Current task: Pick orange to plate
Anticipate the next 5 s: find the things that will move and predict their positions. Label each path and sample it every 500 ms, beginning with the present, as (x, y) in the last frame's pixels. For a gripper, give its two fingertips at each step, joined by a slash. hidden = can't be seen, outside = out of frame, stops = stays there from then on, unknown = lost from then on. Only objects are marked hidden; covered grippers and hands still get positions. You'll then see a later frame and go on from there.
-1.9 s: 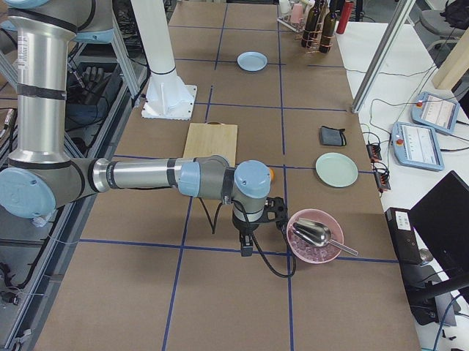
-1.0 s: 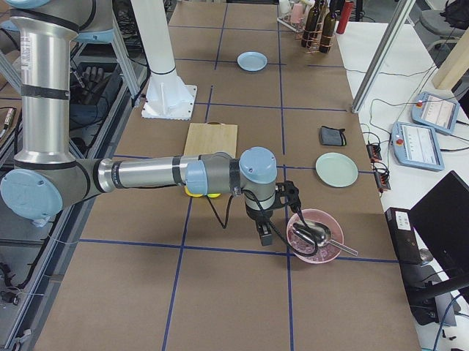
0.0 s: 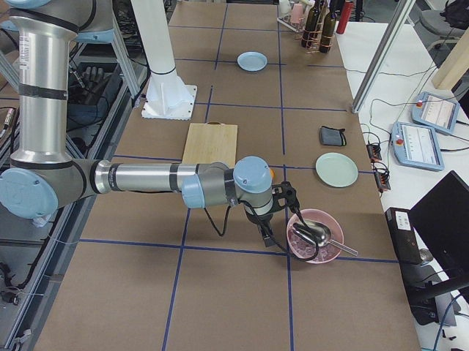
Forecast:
light blue plate: (252, 61) (252, 61) (252, 61) (252, 61) (252, 62) (253, 62) (257, 65) (263, 78) (268, 95) (267, 103) (266, 105)
robot's left gripper: outside (269, 16)/(264, 21) (261, 35)/(260, 38) (254, 49)/(254, 51) (253, 53)/(253, 56) (253, 56)/(253, 56) (257, 55)/(257, 55) (271, 73)/(271, 73) (273, 88)/(273, 88) (270, 93)/(270, 93) (268, 93)/(267, 95)
robot's right gripper: (259, 216)/(268, 241) (257, 219)/(265, 244) (254, 221)/(262, 246) stops

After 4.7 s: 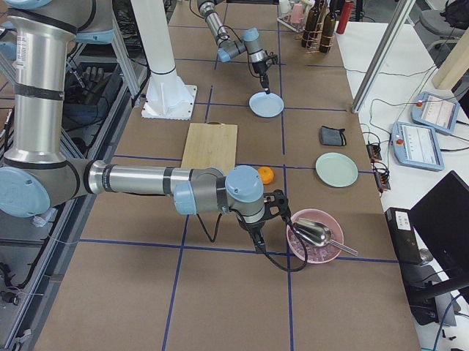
robot's left gripper: (269, 93)/(269, 93) (268, 92)/(267, 95) (275, 71)/(271, 77) (278, 29)/(272, 35) (269, 7)/(266, 11) outside/(257, 4) outside/(254, 3) stops
robot's right gripper: (252, 222)/(260, 247) (252, 222)/(260, 247) (253, 217)/(261, 242) (259, 200)/(270, 223) (263, 181)/(274, 202) (269, 160)/(279, 180) (267, 157)/(276, 173) (266, 161)/(273, 176) (265, 164)/(272, 179) (263, 168)/(270, 183) (262, 169)/(269, 183)

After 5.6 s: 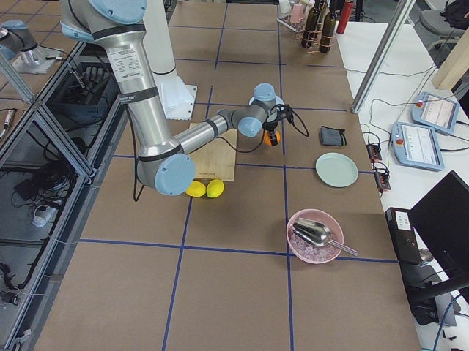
orange fruit: (272, 137) (269, 112) (266, 106) stops
robot's right gripper: (270, 133)/(274, 145) (270, 104)/(271, 114) (266, 100)/(266, 109) (265, 100)/(265, 109) (271, 95)/(271, 106) (286, 102)/(291, 114) (298, 140)/(308, 154) (280, 204)/(291, 224) (262, 232)/(270, 256) (258, 227)/(262, 252) (248, 234)/(250, 260)

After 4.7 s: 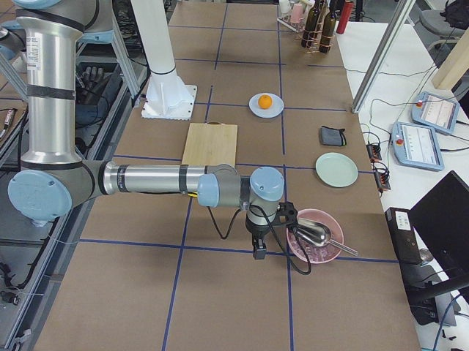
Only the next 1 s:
robot's right gripper: (253, 230)/(257, 255) (246, 236)/(247, 262) (244, 237)/(246, 263)

